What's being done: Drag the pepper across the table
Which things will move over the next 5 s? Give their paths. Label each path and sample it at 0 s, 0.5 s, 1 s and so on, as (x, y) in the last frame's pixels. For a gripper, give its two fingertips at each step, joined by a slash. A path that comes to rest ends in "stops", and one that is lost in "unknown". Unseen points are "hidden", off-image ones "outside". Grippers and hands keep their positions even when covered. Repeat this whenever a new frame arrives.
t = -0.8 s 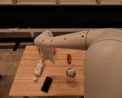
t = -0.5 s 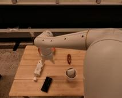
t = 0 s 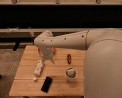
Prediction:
robot's right gripper: (43, 65)/(55, 64) (43, 65)/(55, 64) (43, 65)/(55, 64) (44, 64)/(56, 63) (54, 58)/(65, 58) (62, 57)/(72, 57) (63, 60)/(72, 61) (63, 61)/(72, 62) (65, 62)/(71, 62) (68, 63)/(69, 63) (67, 64)/(68, 64)

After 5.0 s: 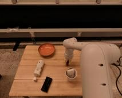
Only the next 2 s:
dark red pepper: (68, 61) (66, 62) (63, 65) (58, 67) (56, 69)
robot's right gripper: (67, 64)/(68, 64) (66, 65)/(66, 65) (63, 68)/(64, 67) (57, 71)/(61, 70) (51, 74)/(62, 69)

